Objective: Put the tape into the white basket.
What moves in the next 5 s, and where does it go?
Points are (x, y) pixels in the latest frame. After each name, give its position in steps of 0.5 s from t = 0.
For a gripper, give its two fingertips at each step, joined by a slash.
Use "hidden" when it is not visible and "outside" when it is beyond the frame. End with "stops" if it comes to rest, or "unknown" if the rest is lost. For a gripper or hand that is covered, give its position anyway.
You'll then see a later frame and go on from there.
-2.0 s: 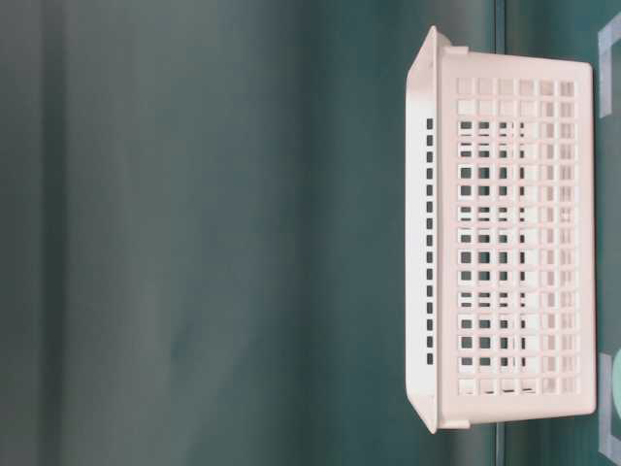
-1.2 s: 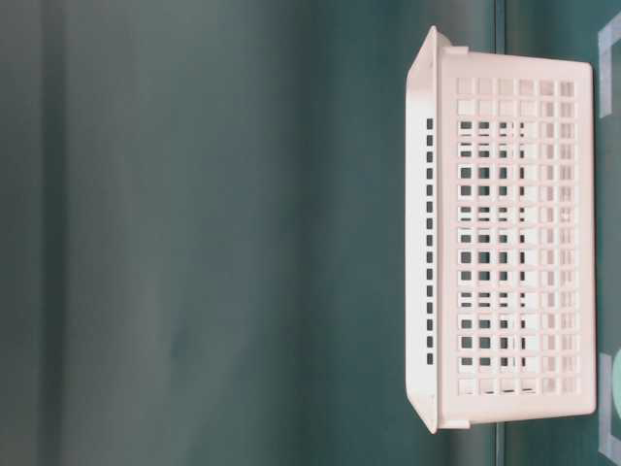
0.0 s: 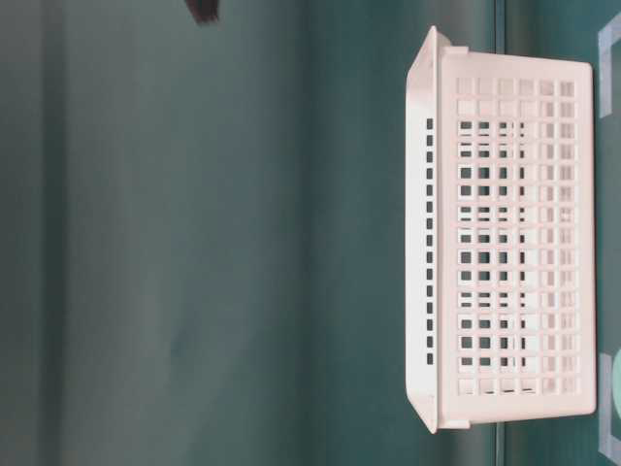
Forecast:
robot's right gripper: outside/(226, 26) (250, 90)/(286, 107) (347, 218)/(369, 201) (404, 277)/(419, 235) (459, 306)/(463, 241) (510, 345)/(511, 268) (543, 376)/(540, 292) (549, 380)/(547, 294) (589, 410)/(580, 319) (606, 422)/(594, 329) outside/(611, 334)

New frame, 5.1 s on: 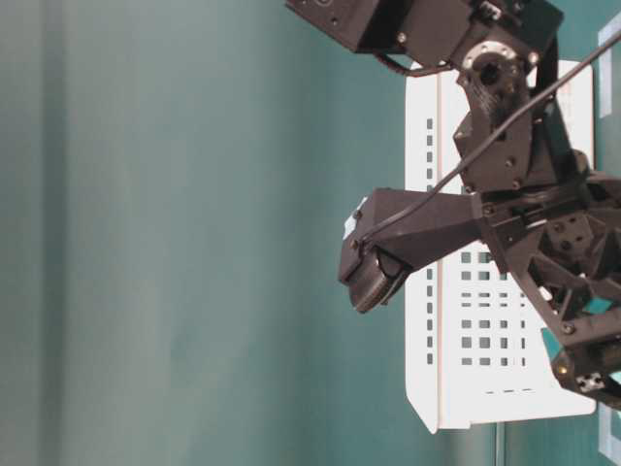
green tape roll: (619, 385) (619, 385) hidden hidden hidden hidden (452, 383) (372, 350) (335, 309) (334, 254) (350, 212)
robot's right gripper: outside/(611, 334) outside/(618, 348) outside outside outside (619, 429)/(610, 363) (441, 433)/(444, 371) (349, 417)/(362, 362) (313, 360)/(327, 314) (325, 285)/(332, 248) (346, 241)/(350, 206)

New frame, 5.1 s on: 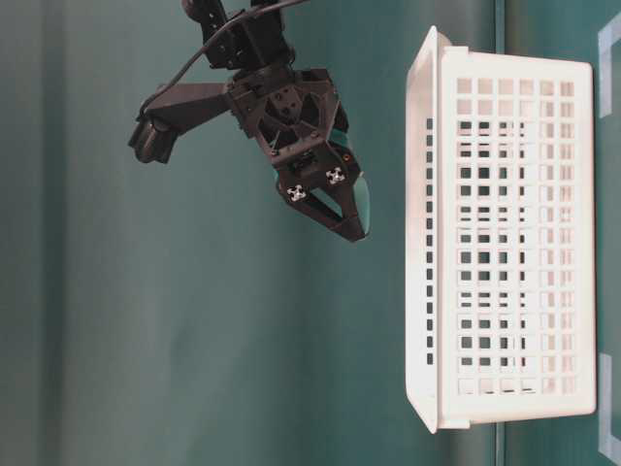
green tape roll: (353, 206) (457, 221) (560, 236) stops
robot's right gripper: (348, 240)/(351, 206) (351, 241)/(353, 205) (347, 246)/(351, 197) (304, 195)/(316, 166) (306, 103)/(310, 107) outside/(331, 29) outside outside outside outside outside

